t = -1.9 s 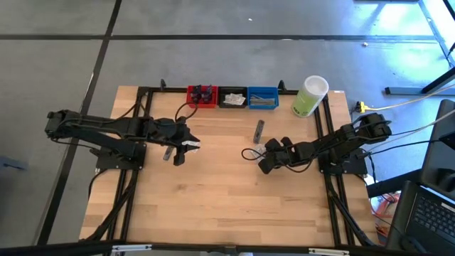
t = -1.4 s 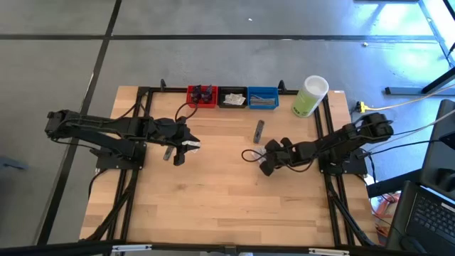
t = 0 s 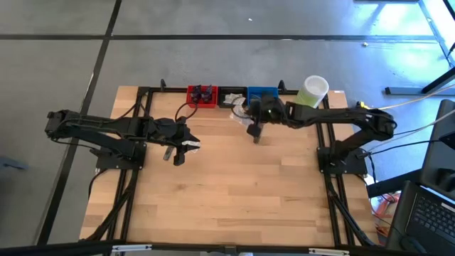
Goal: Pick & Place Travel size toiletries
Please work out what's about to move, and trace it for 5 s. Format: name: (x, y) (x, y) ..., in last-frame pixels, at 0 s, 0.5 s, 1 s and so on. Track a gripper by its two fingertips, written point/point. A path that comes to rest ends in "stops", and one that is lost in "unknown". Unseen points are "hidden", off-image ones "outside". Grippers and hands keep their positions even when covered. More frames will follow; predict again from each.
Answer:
clear white sachet: (240, 114) (237, 109) (233, 104) (232, 101) (231, 98) (231, 96) (232, 97) stops
robot's right gripper: (245, 113)/(245, 112) (234, 104)/(234, 104) (238, 101)/(238, 101) (239, 98)/(239, 98) (238, 94)/(238, 94) (235, 93)/(235, 93) (237, 95)/(238, 93) (237, 96)/(240, 89) (239, 89)/(241, 83) (251, 96)/(251, 96) (245, 118)/(245, 118)

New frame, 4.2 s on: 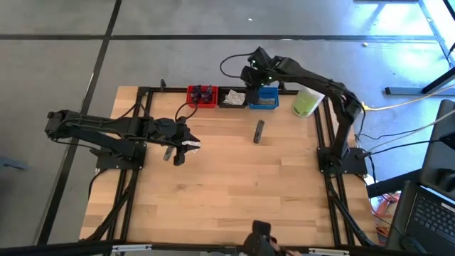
robot's left gripper: (200, 142)/(200, 147) (200, 142)/(200, 147) (200, 142)/(200, 147) (200, 142)/(200, 147) (200, 142)/(200, 147) (200, 142)/(200, 147) (200, 142)/(200, 147) (199, 142)/(199, 147) (173, 139)/(176, 143) (169, 134)/(171, 138) (165, 140)/(168, 143)
robot's right gripper: (244, 90)/(245, 85) (250, 103)/(250, 103) (244, 127)/(244, 127) (254, 148)/(254, 148) (267, 144)/(267, 144) (263, 133)/(265, 131) (252, 133)/(257, 126) (255, 138)/(259, 131) stops

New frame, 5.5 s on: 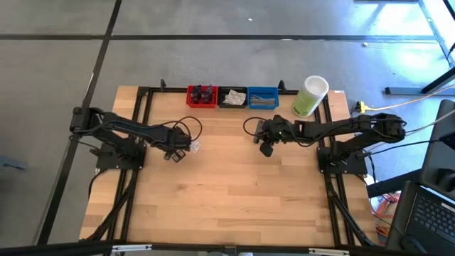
slim gray packet: (171, 150) (174, 155) (178, 182) (200, 181) hidden hidden hidden (228, 162) stops
robot's left gripper: (170, 142)/(173, 146) (172, 150)/(175, 153) (180, 174)/(182, 178) (201, 179)/(202, 183) (219, 163)/(220, 168) (233, 161)/(232, 166) (217, 161)/(217, 166) (219, 163)/(219, 174) (215, 163)/(216, 173) (215, 164)/(216, 173) (216, 163)/(217, 169)
robot's right gripper: (257, 137)/(259, 134) (257, 137)/(259, 134) (257, 137)/(259, 134) (256, 143)/(257, 141) (254, 142)/(254, 142) (252, 144)/(252, 143) (256, 149)/(256, 148) (258, 150)/(258, 150) (258, 150)/(258, 149) (257, 149)/(257, 149) (251, 156)/(251, 155)

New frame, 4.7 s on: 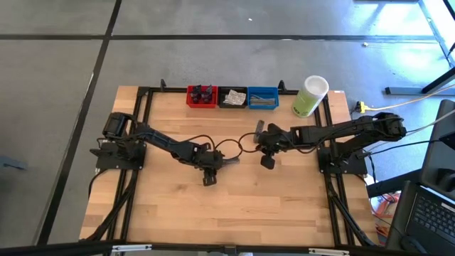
slim gray packet: (228, 161) (229, 161) (230, 161) (231, 161) (232, 163) (233, 165) (237, 159) (242, 151) (249, 138) (259, 116) (263, 100)
robot's left gripper: (215, 164)/(216, 171) (216, 163)/(217, 169) (216, 164)/(217, 170) (218, 169)/(219, 175) (219, 169)/(219, 175) (219, 169)/(219, 175) (216, 164)/(217, 174) (214, 150)/(216, 160) (214, 139)/(217, 150) (218, 133)/(220, 144) (218, 133)/(220, 144)
robot's right gripper: (256, 149)/(256, 148) (248, 162)/(248, 160) (242, 169)/(241, 161) (241, 166)/(240, 156) (239, 167)/(239, 162) (239, 165)/(239, 164) (242, 166)/(241, 165) (255, 158)/(255, 158) (261, 138)/(261, 138) (271, 114)/(271, 114) (273, 100)/(274, 100)

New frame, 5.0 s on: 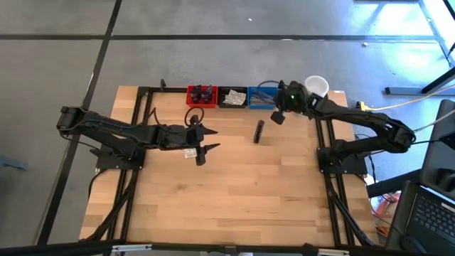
clear white sachet: (194, 151) (194, 151) (194, 151) (194, 151) (194, 151) (194, 151) (194, 151) (195, 151) (205, 158) (216, 162) (227, 165)
robot's left gripper: (218, 133)/(220, 144) (218, 133)/(220, 144) (218, 133)/(220, 144) (218, 133)/(220, 144) (218, 131)/(220, 142) (205, 138)/(207, 147) (193, 141)/(195, 149) (189, 143)/(192, 150) (203, 153)/(205, 160) (211, 155)/(213, 162) (226, 158)/(227, 166)
robot's right gripper: (273, 100)/(274, 100) (275, 94)/(275, 93) (273, 98)/(273, 98) (271, 100)/(272, 98) (272, 101)/(275, 93) (264, 116)/(265, 111) (259, 135)/(259, 133) (258, 143)/(258, 143) (258, 156)/(258, 156) (252, 174)/(252, 174) (249, 182)/(249, 182)

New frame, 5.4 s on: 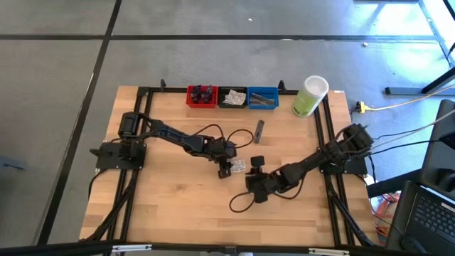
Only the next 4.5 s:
robot's left gripper: (230, 160)/(231, 168) (230, 160)/(231, 167) (230, 161)/(231, 168) (229, 161)/(230, 168) (229, 161)/(230, 168) (229, 160)/(230, 168) (229, 160)/(229, 167) (228, 160)/(229, 165) (228, 166)/(227, 172) (229, 171)/(228, 176)
robot's right gripper: (246, 180)/(246, 174) (244, 174)/(243, 165) (243, 167)/(243, 162) (244, 167)/(244, 164) (244, 170)/(244, 170) (244, 176)/(244, 176) (244, 177)/(243, 175) (244, 182)/(244, 177) (245, 181)/(245, 178) (241, 183)/(241, 181)

